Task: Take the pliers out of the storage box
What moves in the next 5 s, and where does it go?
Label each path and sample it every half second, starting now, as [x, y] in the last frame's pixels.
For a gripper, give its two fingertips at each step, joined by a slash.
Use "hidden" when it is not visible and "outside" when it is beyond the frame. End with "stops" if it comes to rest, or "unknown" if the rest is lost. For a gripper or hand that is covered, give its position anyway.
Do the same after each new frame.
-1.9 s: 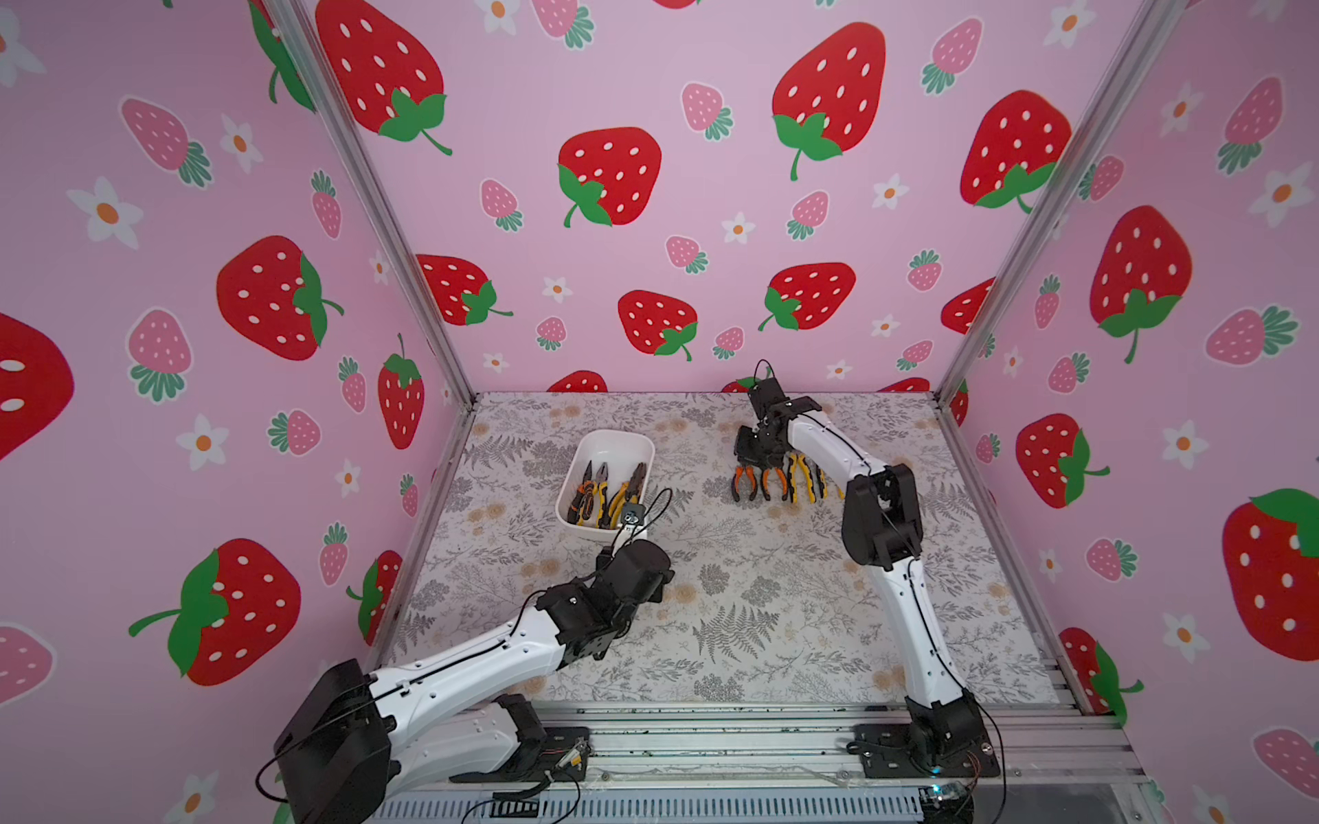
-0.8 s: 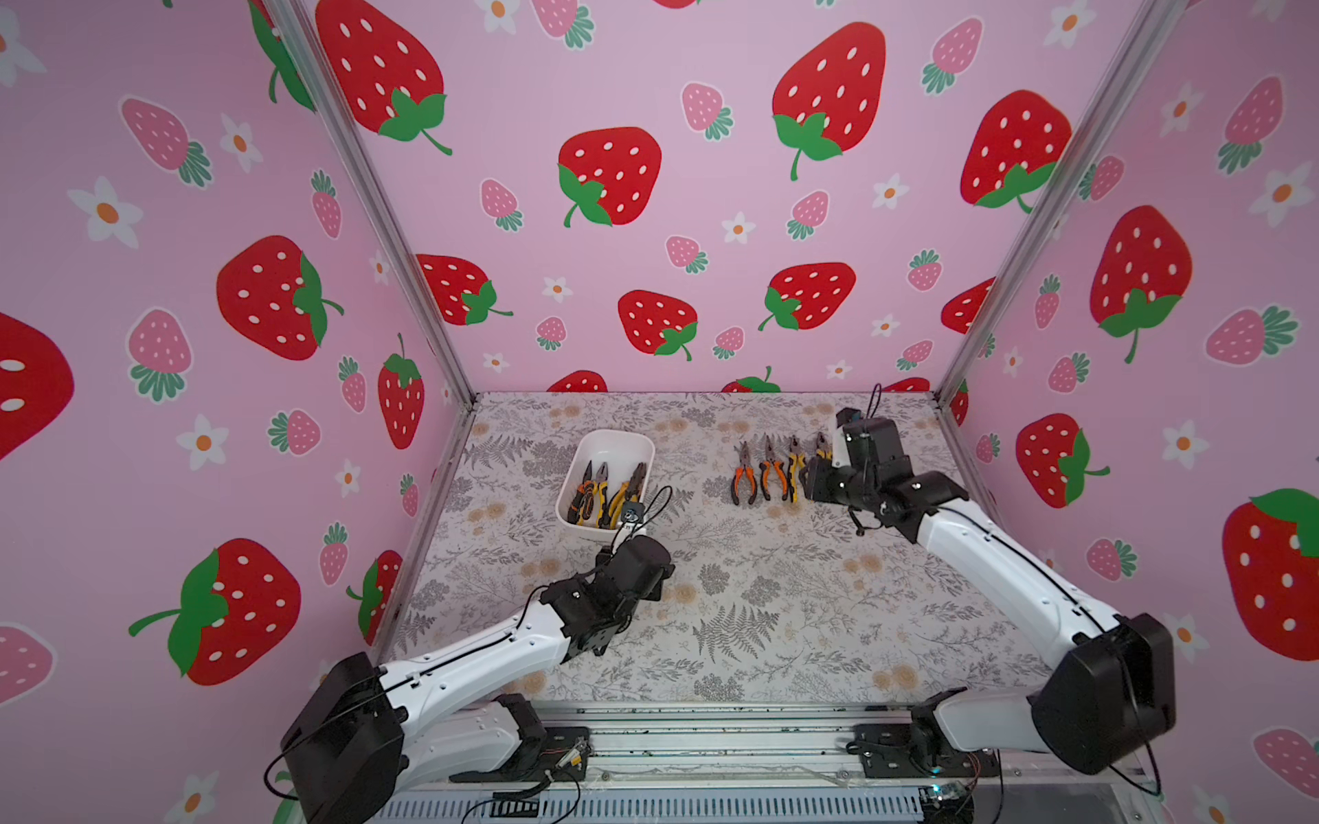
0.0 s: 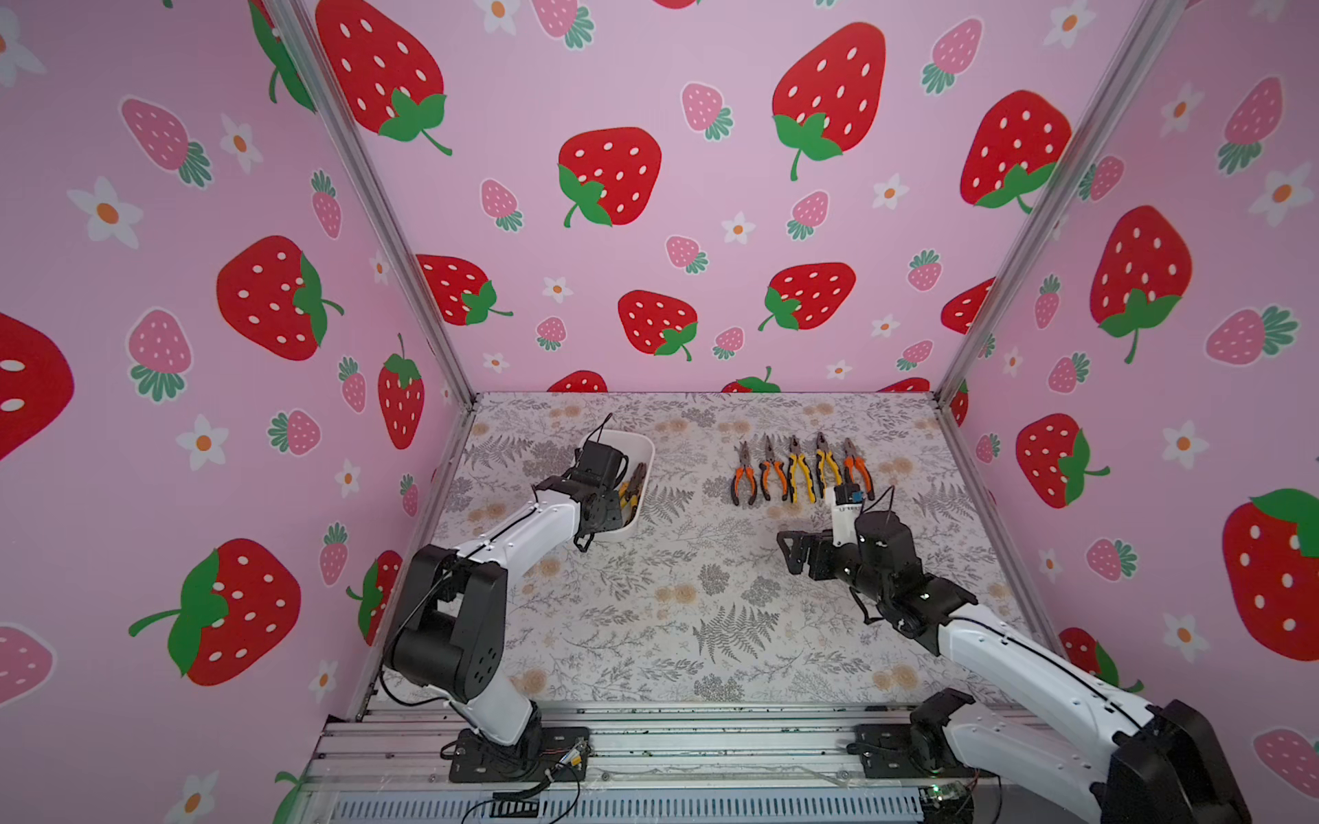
robot's left gripper: [586, 519]/[607, 516] [585, 511]/[601, 509] [592, 508]/[593, 508] [591, 492]/[610, 490] [589, 508]/[608, 507] [595, 511]/[599, 510] [604, 482]/[609, 481] [619, 500]/[624, 500] [612, 498]/[633, 495] [597, 493]/[617, 491] [592, 512]/[609, 509]
robot's right gripper: [779, 538]/[821, 536] [778, 539]/[821, 536] [778, 541]/[820, 538] [772, 540]/[814, 535] [753, 552]/[796, 540] [756, 550]/[800, 539] [756, 551]/[801, 540] [757, 550]/[801, 540] [756, 551]/[800, 540] [744, 554]/[787, 542] [743, 551]/[782, 539]

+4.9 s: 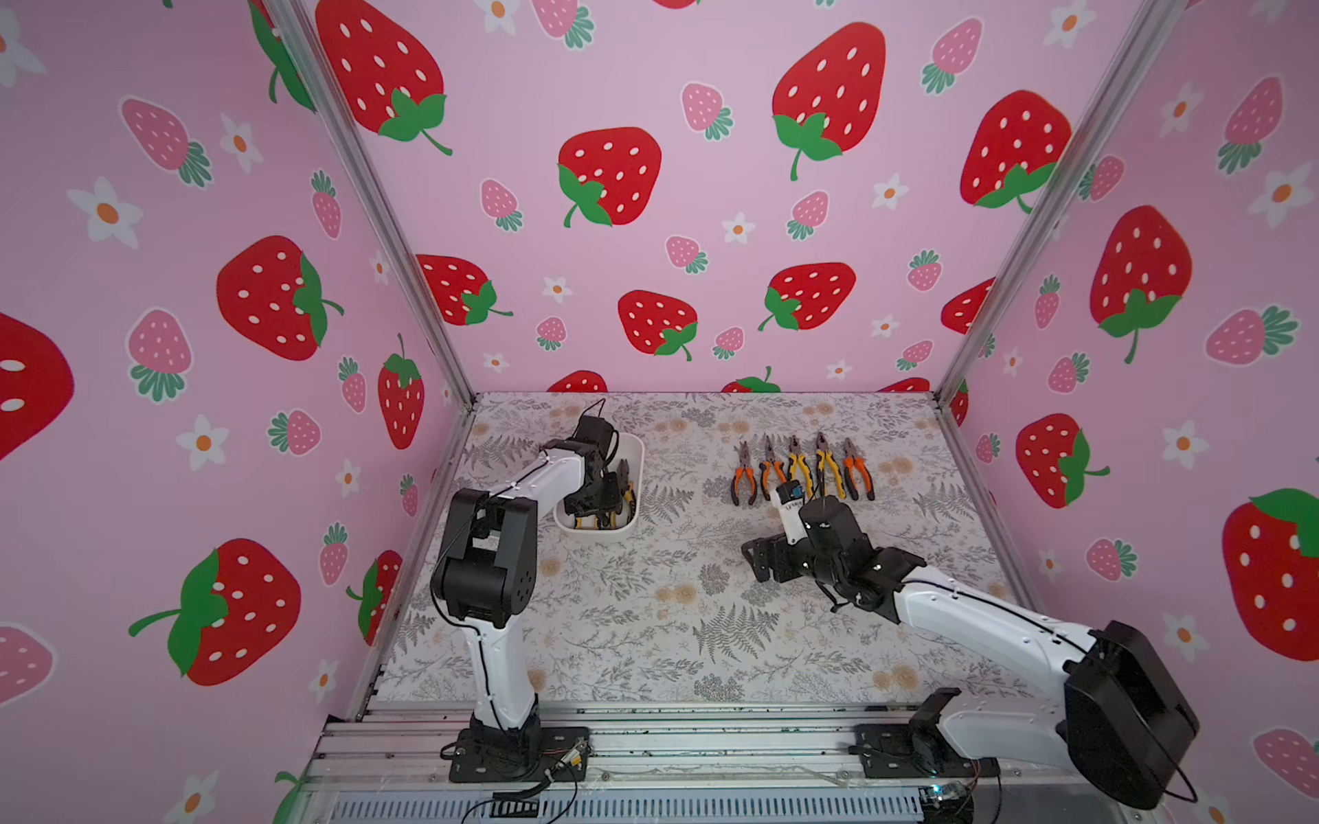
orange and black pliers: [579, 496] [579, 496] [576, 496] hidden hidden [680, 542] stops
robot's left gripper: [592, 510]/[610, 507] [599, 509]/[604, 508] [592, 511]/[599, 510] [586, 519]/[593, 518] [629, 546]/[636, 547] [645, 560]/[652, 563] [652, 555]/[659, 558] stops
robot's right gripper: [743, 551]/[784, 539] [746, 552]/[782, 542] [746, 552]/[783, 542] [747, 546]/[781, 538] [752, 522]/[789, 518] [713, 473]/[749, 471] [682, 479]/[715, 483] [676, 504]/[698, 509] stops

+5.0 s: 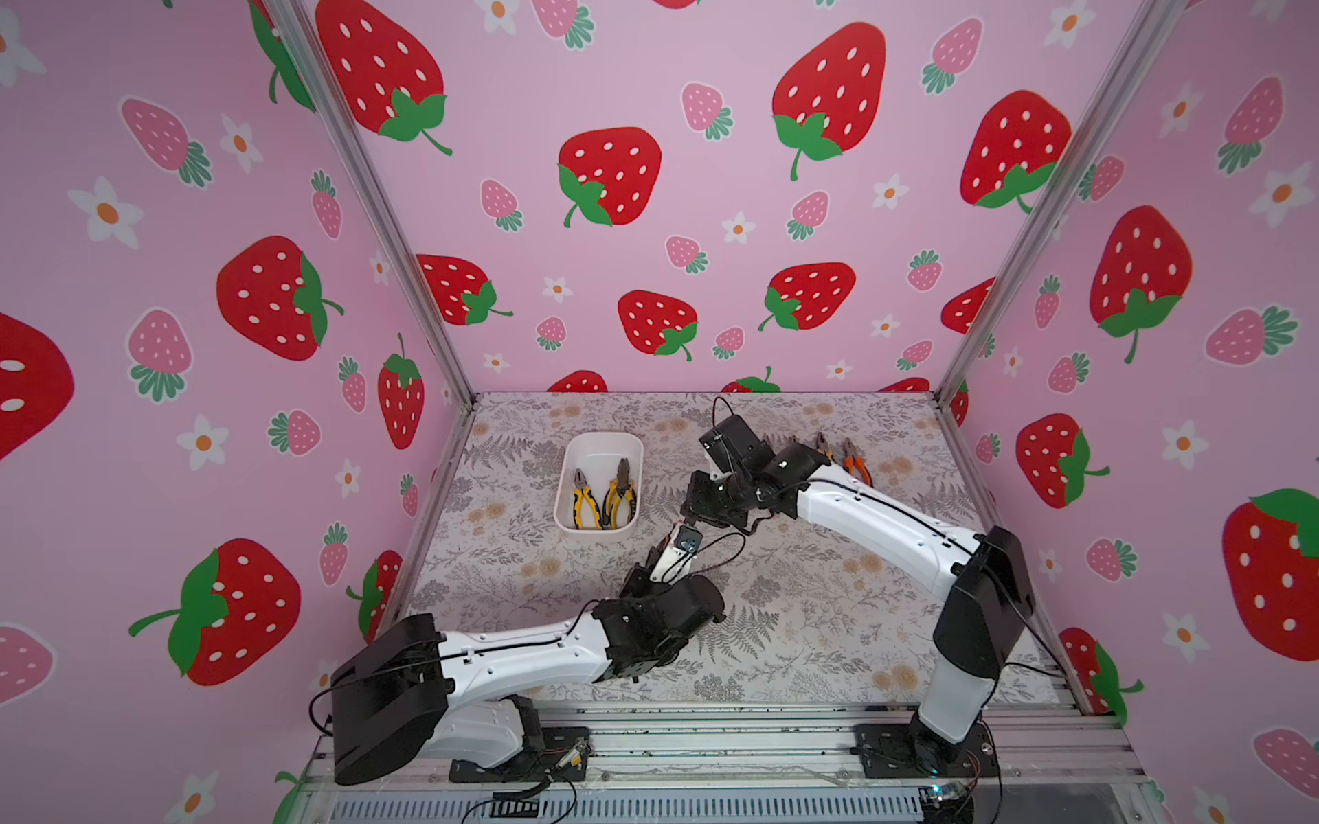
orange and black pliers: [688, 544] [735, 510] [843, 495] [853, 530] [857, 543] [857, 554] stops
robot's left gripper: [657, 551]/[664, 553] [645, 537]/[683, 550] [631, 536]/[662, 543] [643, 535]/[664, 540] stops
robot's right gripper: [681, 513]/[690, 516] [722, 492]/[731, 495] [855, 459]/[865, 462] [847, 510]/[855, 508] [847, 512]/[855, 511] [838, 527]/[846, 527] stops

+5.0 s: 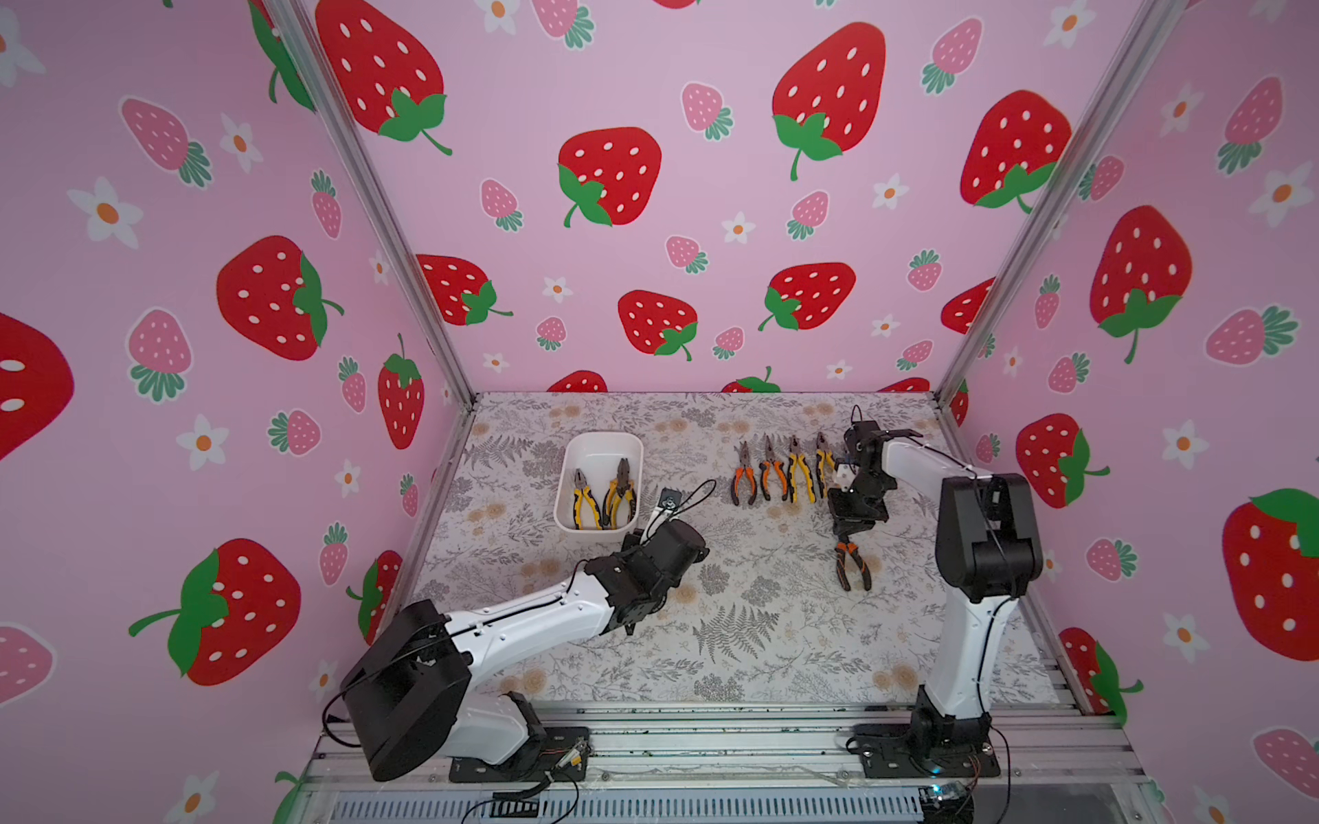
robot's left gripper: [648, 535]/[667, 540] [648, 534]/[668, 539] [648, 534]/[667, 540] [648, 534]/[667, 540] [648, 534]/[667, 540] [647, 535]/[667, 540] [600, 521]/[633, 522] [584, 506]/[613, 502] [592, 499]/[608, 494] stops
robot's right gripper: [831, 530]/[840, 531] [830, 523]/[839, 523] [830, 518]/[839, 519] [829, 516]/[840, 518] [828, 516]/[847, 518] [794, 497]/[848, 488] [751, 559]/[797, 550] [722, 558]/[770, 538] [749, 544]/[791, 532] [776, 537]/[815, 538] [780, 535]/[818, 540]

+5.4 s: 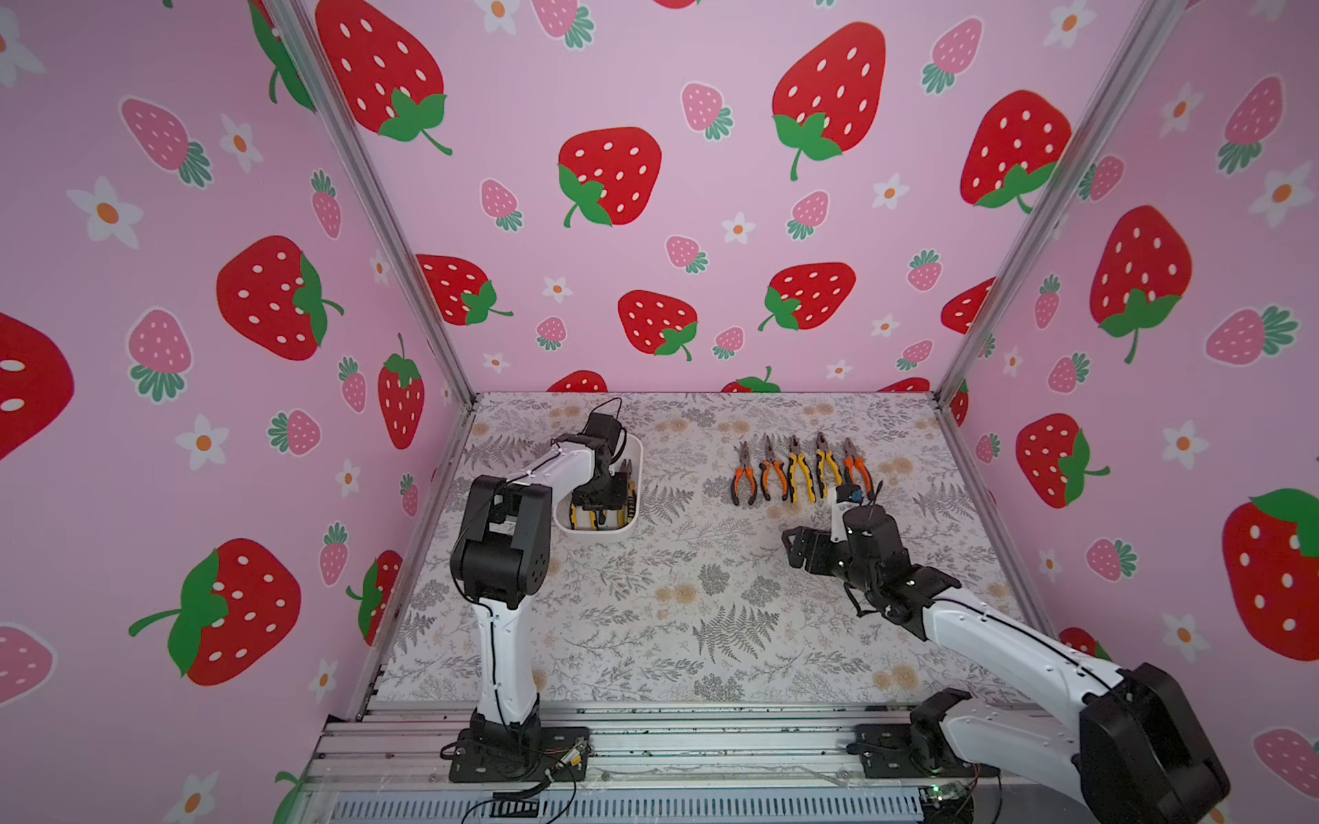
amber and black pliers: [618, 494] [612, 487] [606, 480] [605, 476] [619, 497] [634, 553] [654, 567] [668, 568] [674, 566] stops
robot's left gripper: [603, 506]/[618, 506] [603, 507]/[610, 507] [574, 483]/[581, 483] [570, 474]/[577, 475] [597, 511]/[604, 511] [616, 575]/[624, 575] [630, 579]/[638, 581] [643, 580]/[651, 583] stops
robot's right gripper: [783, 535]/[820, 541] [783, 535]/[821, 541] [784, 536]/[821, 542] [784, 535]/[821, 541] [781, 539]/[815, 544] [699, 558]/[736, 551] [672, 570]/[709, 563] [681, 473]/[708, 480] [678, 505]/[703, 511] [672, 532]/[696, 539] [667, 542]/[686, 547]

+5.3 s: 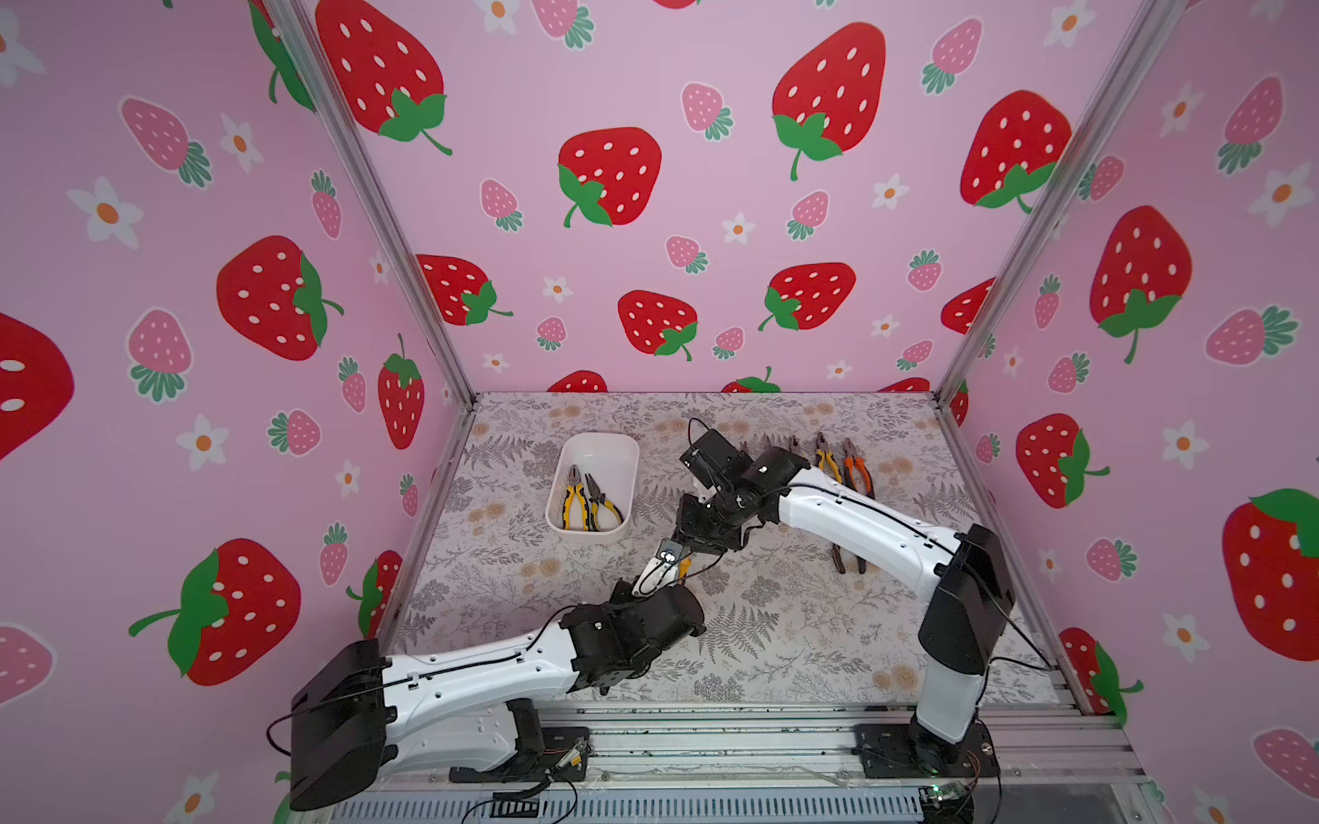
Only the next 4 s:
amber and black pliers: [680, 571] [682, 569] [680, 569] [684, 566] [726, 557] [792, 544] [809, 549] [812, 559] [815, 562]
robot's right gripper: [670, 545]/[687, 551] [671, 545]/[684, 550] [666, 546]/[682, 553] [668, 546]/[681, 552] [756, 509]/[769, 513] [798, 510]/[812, 507] [783, 535]/[796, 533] [801, 530]/[813, 530] [806, 538]/[817, 538]

